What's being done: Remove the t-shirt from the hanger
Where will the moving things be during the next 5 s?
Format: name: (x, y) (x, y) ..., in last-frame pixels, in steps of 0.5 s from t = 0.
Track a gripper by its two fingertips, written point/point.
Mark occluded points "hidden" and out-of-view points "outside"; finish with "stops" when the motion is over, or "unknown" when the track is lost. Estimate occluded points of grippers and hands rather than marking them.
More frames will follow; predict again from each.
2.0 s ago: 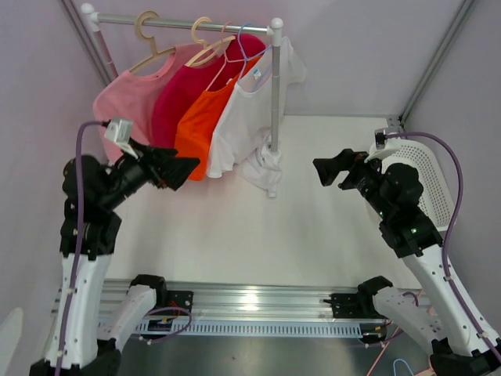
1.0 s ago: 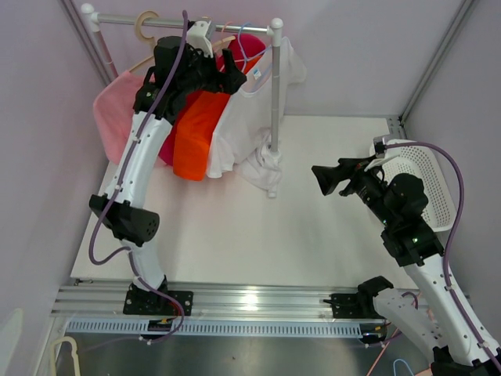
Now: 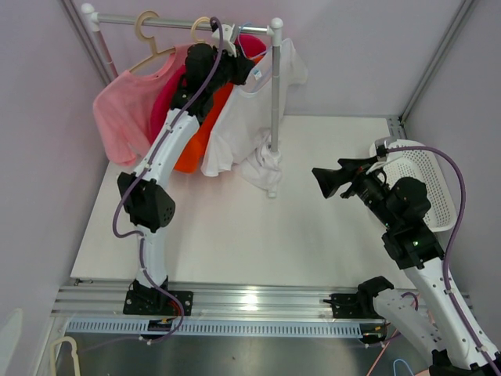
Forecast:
white t-shirt: (250, 122) (250, 109) (228, 133) (215, 169) (217, 192) (221, 196) (241, 203) (343, 117) (421, 141) (426, 160) (408, 176)
blue wire hanger: (253, 67) (244, 52) (201, 68) (172, 105) (189, 133) (193, 160) (170, 222) (183, 243) (195, 229) (202, 198) (209, 162)
orange t-shirt: (207, 118) (205, 116) (216, 113) (220, 114) stops
pink wire hanger: (225, 74) (221, 72) (219, 73) (212, 74) stops
robot's left gripper: (253, 63)/(254, 63) (248, 51)/(248, 51) (202, 63)/(202, 63) (182, 102)/(182, 102) (191, 121)/(191, 121) (196, 98)/(196, 98) (174, 206)/(174, 206) (188, 224)/(188, 224) (204, 211)/(204, 211) (206, 196)/(206, 196) (218, 140)/(218, 140)
robot's right gripper: (314, 168)/(339, 159) (313, 169)/(337, 160) (280, 182)/(297, 166) (211, 247)/(215, 214) (193, 232)/(193, 232) (197, 294)/(197, 294) (261, 188)/(261, 188) (396, 18)/(396, 18) (487, 64)/(487, 64) (458, 148)/(459, 152) (419, 108)/(443, 133)

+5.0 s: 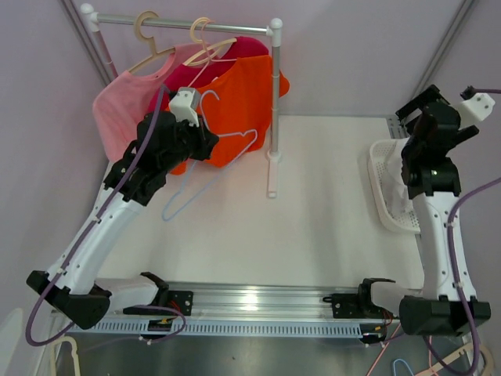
blue wire hanger: (209, 160) (207, 136) (220, 86) (241, 79) (254, 87) (264, 83) (257, 82) (255, 82) (258, 81) stops
robot's left gripper: (217, 138)/(217, 138) (215, 118)/(215, 118) (224, 70)/(224, 70) (245, 60)/(245, 60) (264, 72)/(264, 72) (252, 84)/(269, 94) (204, 53)/(225, 61) (211, 61)/(228, 64) (206, 56)/(225, 60) (200, 54)/(221, 56) (211, 57)/(222, 58)
robot's right gripper: (419, 104)/(444, 129) (428, 127)/(450, 152) (397, 121)/(423, 145) (391, 126)/(418, 147) (392, 131)/(419, 151) (382, 132)/(409, 150) (367, 133)/(396, 147) (366, 130)/(396, 143) (366, 130)/(395, 143) (366, 130)/(396, 143) (371, 130)/(401, 143)

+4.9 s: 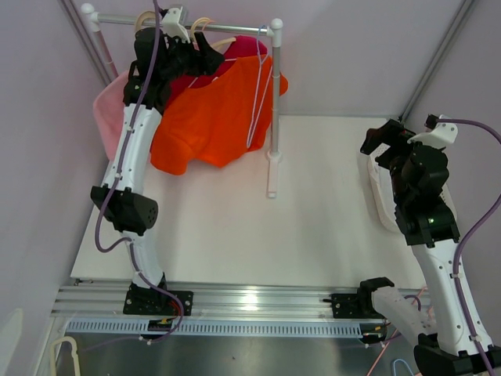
orange t-shirt: (220, 114) (221, 110) (218, 128) (210, 181) (207, 192) (207, 197) (216, 219) (288, 173) (424, 109) (425, 144) (408, 171)
pink wire hanger: (212, 74) (214, 66) (209, 85) (194, 142) (188, 158) (183, 172) (153, 235) (159, 264) (163, 265) (166, 252) (172, 220)
robot's left gripper: (207, 56)/(223, 57) (219, 52)/(219, 52) (203, 47)/(203, 47) (188, 119)/(188, 119) (179, 134)/(179, 134) (183, 137)/(183, 137) (168, 189)/(168, 189) (159, 243)/(159, 243) (166, 240)/(166, 240) (175, 222)/(175, 222) (185, 196)/(185, 196)
robot's right gripper: (371, 130)/(401, 143) (371, 130)/(402, 143) (350, 135)/(380, 140) (248, 220)/(263, 195) (180, 252)/(198, 224) (180, 278)/(180, 278) (229, 250)/(229, 250) (317, 142)/(317, 142) outside (450, 137)/(452, 139) (422, 108)/(446, 133)

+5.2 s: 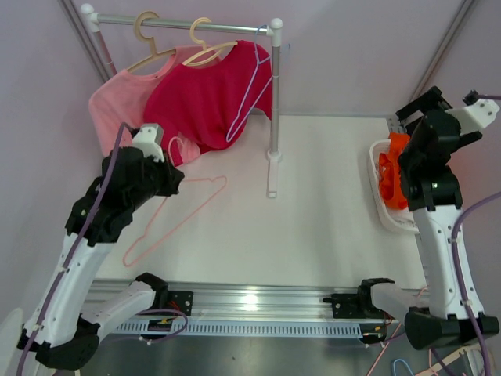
pink wire hanger: (175, 203) (179, 146) (204, 91) (225, 77) (243, 80) stops
crimson t-shirt: (208, 103) (208, 103) (209, 103) (210, 103) (208, 103) (208, 103) (208, 103) (208, 102) (209, 100) (204, 108) (192, 135)
cream plastic hanger: (206, 64) (206, 64) (206, 64) (206, 64) (206, 64) (206, 64) (206, 64) (206, 63) (203, 59) (193, 67) (173, 98)
robot's left gripper: (182, 174)/(182, 174) (178, 117)/(178, 117) (209, 61)/(209, 61) (230, 49)/(230, 49) (243, 58)/(250, 60) (199, 58)/(226, 67) (177, 41)/(203, 45) (192, 42)/(204, 45) (203, 43)/(203, 43) (183, 35)/(183, 35) (156, 58)/(156, 58)
robot's right gripper: (419, 101)/(445, 128) (375, 132)/(404, 150) (385, 134)/(415, 153) (385, 132)/(416, 150) (387, 131)/(418, 149) (373, 131)/(404, 148) (368, 125)/(398, 142) (368, 124)/(399, 139) (367, 124)/(398, 140) (344, 124)/(377, 132) (230, 171)/(256, 150)

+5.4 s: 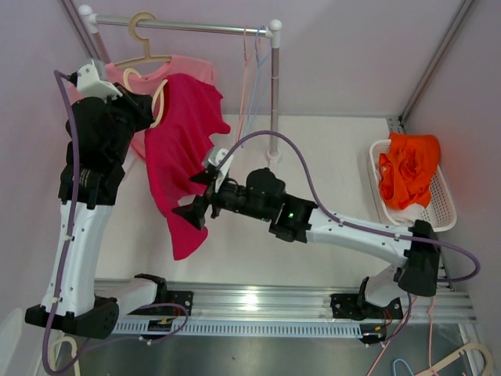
crimson t-shirt: (182, 154) (183, 163) (188, 199) (206, 210) (230, 211) (283, 191) (400, 158) (460, 154) (434, 174) (415, 190) (415, 190)
cream plastic hanger: (158, 121) (159, 125) (160, 155) (151, 264) (128, 275) (147, 254) (161, 242) (173, 226) (183, 194) (190, 164) (192, 131)
pink t-shirt: (149, 111) (152, 111) (154, 112) (154, 114) (155, 114) (169, 120) (174, 117) (177, 115) stops
tan plastic hanger: (147, 64) (149, 64) (149, 64) (149, 64) (150, 64) (156, 64) (158, 62) stops
robot's left gripper: (149, 96)/(149, 96) (149, 101)/(149, 101) (156, 113)/(156, 113) (145, 227)/(145, 227) (124, 253)/(124, 253) (132, 229)/(132, 229) (161, 205)/(161, 205) (172, 197)/(172, 197) (186, 162)/(186, 162) (188, 133)/(188, 133) (179, 85)/(179, 85)
robot's right gripper: (173, 210)/(189, 180) (162, 231)/(162, 231) (185, 286)/(185, 286) (227, 208)/(227, 208) (271, 216)/(271, 216) (324, 164)/(324, 164) outside outside (469, 138)/(469, 138) (416, 196)/(416, 196) (445, 137)/(455, 161)

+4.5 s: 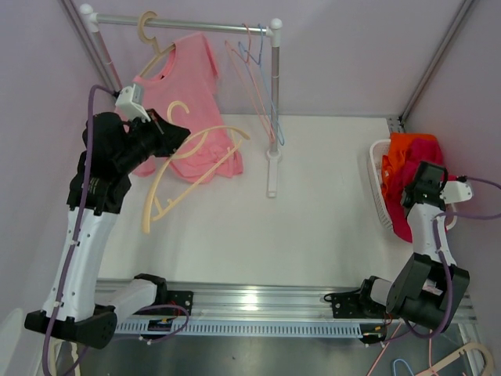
cream plastic hanger: (189, 163) (192, 130) (196, 98) (200, 67) (216, 69) (233, 73) stops
robot's left gripper: (188, 130)/(188, 130) (179, 84)/(179, 84) (184, 70)/(184, 70) (201, 30)/(201, 30) (220, 33)/(220, 33) (236, 44)/(239, 44) (176, 45)/(208, 45) (132, 44)/(164, 38) (130, 42)/(151, 37) (157, 43)/(158, 43) (158, 44)/(158, 44)
robot's right gripper: (416, 194)/(416, 194) (445, 136)/(456, 162) (444, 134)/(460, 165) (438, 138)/(458, 169) (441, 141)/(461, 172) (436, 141)/(457, 171) (429, 141)/(451, 169) (422, 134)/(445, 160) (411, 119)/(434, 144) (409, 115)/(433, 139) (405, 117)/(429, 140)

